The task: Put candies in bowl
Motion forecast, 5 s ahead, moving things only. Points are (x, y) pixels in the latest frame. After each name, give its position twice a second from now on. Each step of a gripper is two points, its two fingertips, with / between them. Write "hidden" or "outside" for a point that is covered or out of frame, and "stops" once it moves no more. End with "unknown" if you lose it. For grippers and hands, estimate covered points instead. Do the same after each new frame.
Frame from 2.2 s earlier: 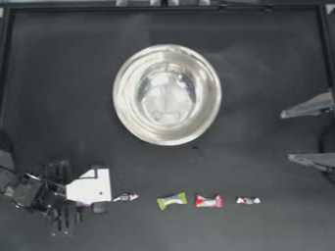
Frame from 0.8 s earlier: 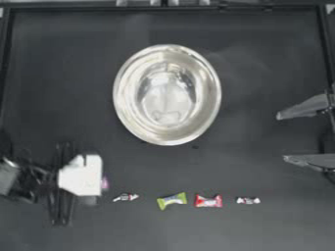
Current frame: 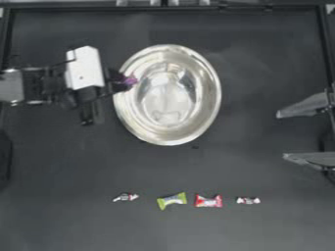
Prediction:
purple wrapped candy: (127, 81) (153, 76) (156, 86) (145, 105) stops
left gripper: (127, 78)/(131, 86) (153, 73)/(157, 82) (160, 70)/(164, 86) (149, 69)/(154, 100) (114, 91)/(114, 127) (88, 106)/(88, 139) (80, 110)/(79, 144) (75, 111)/(75, 144) stops
right gripper: (276, 115)/(283, 156) (276, 113)/(283, 154) (276, 112)/(282, 153) (275, 112)/(281, 152) (275, 112)/(280, 151) (274, 118)/(279, 155) (267, 137)/(272, 170) (261, 159)/(263, 190) (253, 178)/(256, 205) (244, 189)/(247, 213) (241, 191)/(244, 212)

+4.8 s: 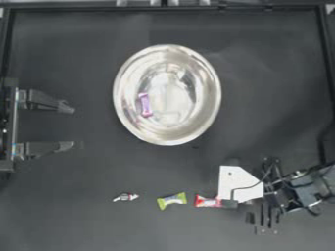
brown and white twist-wrapped candy: (248, 201) hidden hidden hidden hidden (199, 99) (186, 85) (170, 84) (165, 87) stops
left gripper: (75, 111)/(74, 144) (75, 112)/(74, 145) (75, 113)/(74, 145) (75, 113)/(74, 145) (77, 114)/(76, 146) (80, 116)/(80, 147) stops
right gripper: (241, 190)/(244, 213) (242, 194)/(244, 208) (242, 197)/(243, 204) (242, 197)/(242, 203) (229, 167)/(229, 173) (205, 115)/(205, 121) (184, 82)/(183, 87) (172, 66)/(167, 87) (193, 73)/(188, 105) (229, 88)/(228, 124) (264, 103)/(265, 142)

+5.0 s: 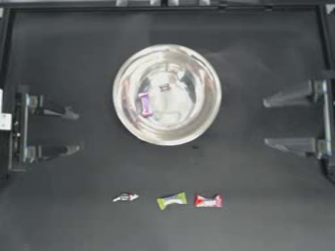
brown and white twist-wrapped candy: (126, 198) (126, 198) (126, 198) (126, 198) hidden hidden hidden hidden (139, 157) (146, 101) hidden
left gripper: (79, 117)/(80, 148) (84, 129)/(85, 162) (110, 156)/(110, 189) (129, 169)/(127, 197) (131, 180)/(129, 204) (132, 188)/(129, 207) (130, 194)/(129, 202) (131, 194)/(130, 200) (140, 160)/(139, 166) (149, 94)/(150, 100) (159, 73)/(160, 82)
right gripper: (263, 103)/(264, 141) (268, 111)/(270, 149) (270, 110)/(272, 148) (270, 111)/(271, 148) (269, 112)/(271, 149) (269, 113)/(271, 151) (269, 114)/(271, 151) (269, 114)/(271, 151) (269, 115)/(271, 152) stops

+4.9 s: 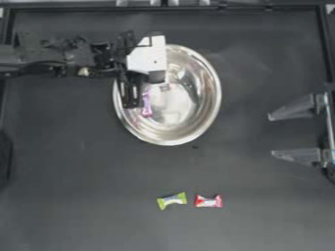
left gripper: (159, 75)/(160, 81) (160, 65)/(163, 90) (137, 81)/(138, 109) (113, 98)/(112, 129) (89, 114)/(86, 148) (74, 114)/(73, 147) (71, 115)/(69, 148) (72, 115)/(71, 148) (74, 116)/(72, 149) (75, 117)/(74, 150) (76, 118)/(75, 150)
right gripper: (268, 117)/(271, 153) (268, 118)/(271, 153) (269, 116)/(271, 152) (270, 115)/(272, 150) (271, 113)/(273, 148) (252, 129)/(251, 164) (230, 163)/(230, 192) (211, 184)/(214, 207) (206, 188)/(209, 209) (202, 191)/(205, 210) (200, 193)/(203, 211)

